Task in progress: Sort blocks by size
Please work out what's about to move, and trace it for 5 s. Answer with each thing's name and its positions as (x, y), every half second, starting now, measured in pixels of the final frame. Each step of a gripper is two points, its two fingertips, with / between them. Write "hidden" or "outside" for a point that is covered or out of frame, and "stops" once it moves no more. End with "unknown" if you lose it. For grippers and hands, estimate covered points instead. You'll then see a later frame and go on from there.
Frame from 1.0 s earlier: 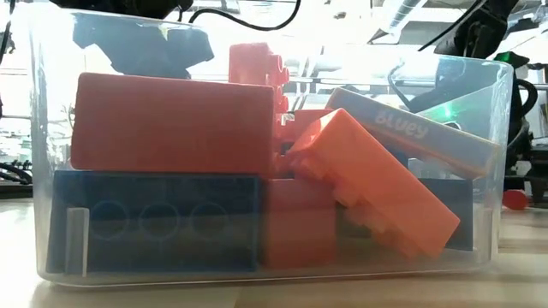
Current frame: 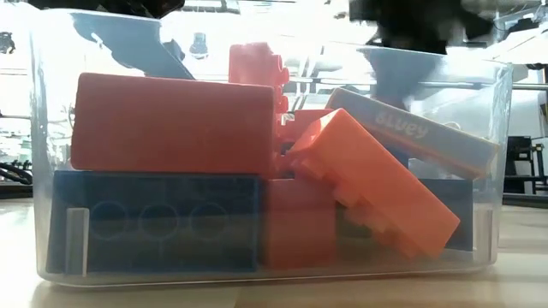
beige and blue Bluey block: (413, 133) (415, 141) (416, 149) stops
robot's left gripper: (202, 83)/(195, 77) (197, 97)/(189, 91) (203, 82)/(197, 75) (192, 42)/(187, 36) (179, 66)/(178, 63) (162, 67)/(162, 66) (147, 82)/(147, 82) (145, 97)/(145, 97) (146, 94)/(146, 94) (146, 89)/(146, 89) (146, 97)/(146, 97)
robot's right gripper: (408, 130)/(395, 127) outside (368, 20)/(335, 74) (380, 22)/(358, 50) (386, 73)/(376, 87) (402, 53)/(397, 61) (414, 71)/(412, 75) (421, 82)/(419, 84) (426, 84)/(424, 87) (423, 95)/(421, 97) (423, 97)/(421, 97)

